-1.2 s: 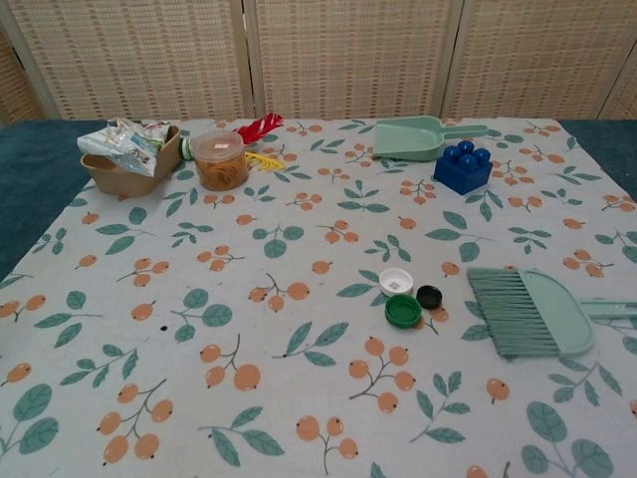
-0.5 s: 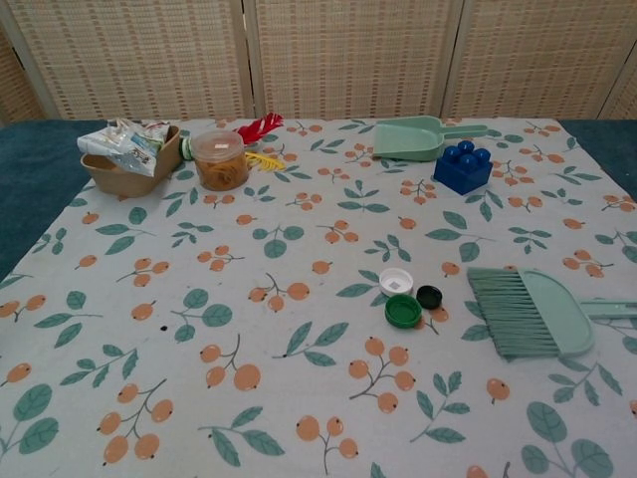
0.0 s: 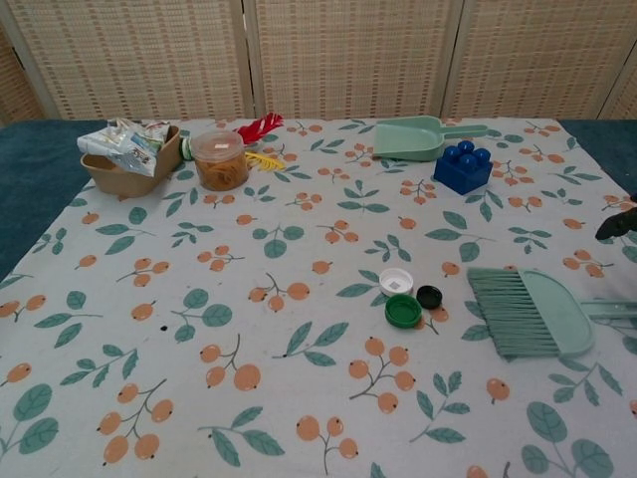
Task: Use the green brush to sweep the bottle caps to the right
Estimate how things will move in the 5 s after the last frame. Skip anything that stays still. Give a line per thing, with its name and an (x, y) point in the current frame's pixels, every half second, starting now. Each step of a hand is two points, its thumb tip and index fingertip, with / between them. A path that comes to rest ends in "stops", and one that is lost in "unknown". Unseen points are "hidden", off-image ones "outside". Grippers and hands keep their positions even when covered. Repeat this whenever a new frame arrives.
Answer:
green hand brush: (544, 312) (544, 312) (544, 312) (544, 312) (548, 320) (538, 312) (541, 284) (504, 242) (408, 270) (381, 290) (412, 285)
five-fingered robot hand: (635, 314)/(598, 237) (626, 330)/(596, 279) (623, 323)/(594, 285) (617, 329)/(596, 302) (619, 330)/(599, 309) (607, 326)/(589, 302) (616, 284)/(595, 261) (589, 211)/(560, 191) (486, 224)/(456, 208) (445, 244)/(417, 229) (468, 244)/(442, 228)

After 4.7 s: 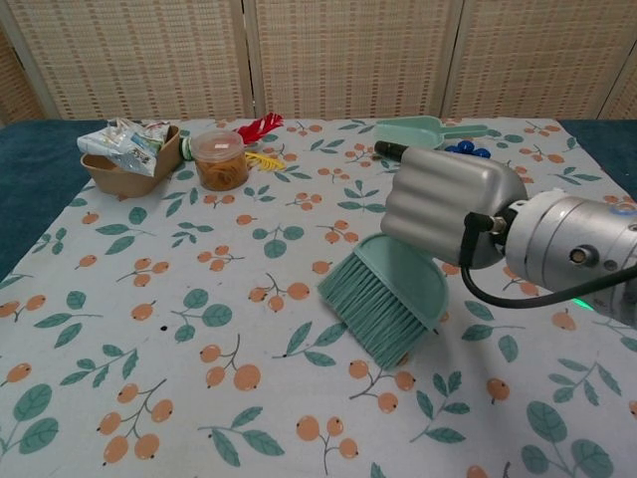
green hand brush: (391, 291) (426, 282) (472, 265) (518, 243) (564, 216) (609, 196) (604, 167) (552, 241) (523, 293) (515, 315) (516, 316)
five-fingered robot hand: (450, 247)/(423, 232) (481, 242)/(455, 226) (527, 229)/(501, 214) (570, 208)/(545, 194) (611, 183)/(586, 170) (635, 162)/(628, 150) (635, 132)/(635, 117) (605, 248)/(594, 226) (592, 306)/(555, 267) (610, 300)/(569, 243) (635, 274)/(621, 209)

